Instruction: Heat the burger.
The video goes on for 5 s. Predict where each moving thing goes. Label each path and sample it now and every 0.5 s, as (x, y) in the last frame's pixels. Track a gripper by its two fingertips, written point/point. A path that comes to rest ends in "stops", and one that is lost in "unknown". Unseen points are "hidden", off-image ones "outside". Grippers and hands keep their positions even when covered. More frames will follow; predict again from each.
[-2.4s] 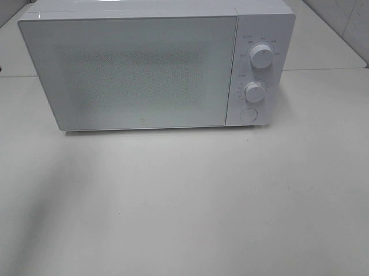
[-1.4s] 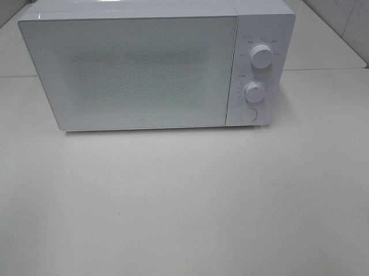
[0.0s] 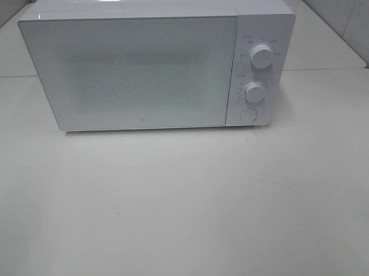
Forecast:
black robot gripper: outside outside outside outside outside (274, 76)/(295, 72) (243, 94)/(258, 95) (238, 95)/(270, 95) (235, 84)/(270, 84) (237, 90)/(270, 90) (241, 91)/(268, 91)

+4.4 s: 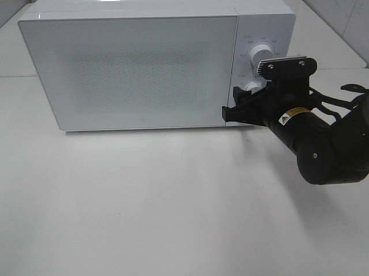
black robot gripper: (236, 90)/(271, 90) (240, 91)/(268, 91) (244, 92)/(266, 92) (247, 89)/(263, 95) (252, 85)/(258, 99) (255, 81)/(254, 104) (255, 75)/(255, 108) (254, 79)/(260, 111) (243, 90)/(254, 107) (246, 99)/(255, 118) (259, 107)/(266, 136)

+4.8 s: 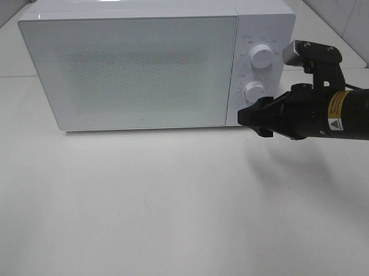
black robot gripper: (255, 104)/(262, 132) (264, 112)/(271, 141) (278, 130)/(287, 154) (300, 163)/(312, 170) (313, 188)/(346, 184) (346, 177)/(368, 172) outside outside outside outside outside

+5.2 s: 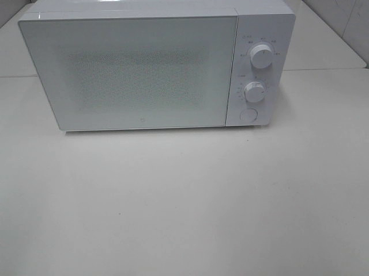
white microwave door: (136, 74) (136, 74) (136, 74) (136, 74) (136, 74) (136, 74) (136, 74) (136, 74) (136, 74) (136, 74) (128, 82)
black robot gripper: outside outside outside (306, 76)/(322, 72) (270, 94)/(281, 92) (247, 109)/(253, 109) (248, 113)/(253, 115) (248, 115)/(251, 118) (245, 115)/(248, 118) (243, 114)/(245, 118) (244, 117)/(246, 121)

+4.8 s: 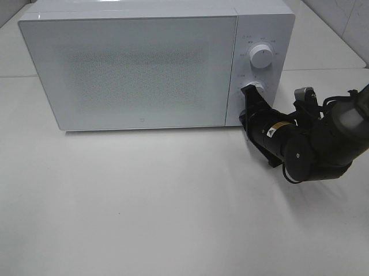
white microwave door: (136, 74) (116, 96) (97, 118) (77, 140) stops
black robot gripper: (242, 116)/(244, 120) (246, 118)/(248, 122) (250, 121)/(253, 125) (254, 123)/(257, 127) (238, 119)/(243, 120) (232, 133)/(238, 132) (248, 157)/(255, 155) (255, 171)/(262, 171) (229, 171)/(236, 174) (181, 122)/(198, 121) (155, 112)/(167, 97)

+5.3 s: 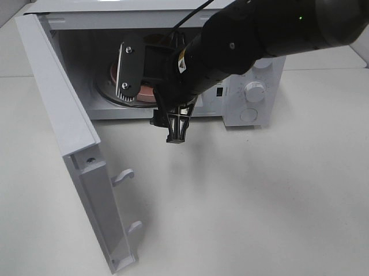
black robot gripper: (155, 121)/(163, 95) (142, 119)/(151, 92) (142, 117)/(151, 91) (143, 115)/(150, 90) (144, 113)/(150, 90) (144, 111)/(149, 89) (145, 109)/(149, 89) (145, 107)/(148, 92) (145, 106)/(147, 94) (144, 105)/(146, 96) (141, 106)/(143, 97)

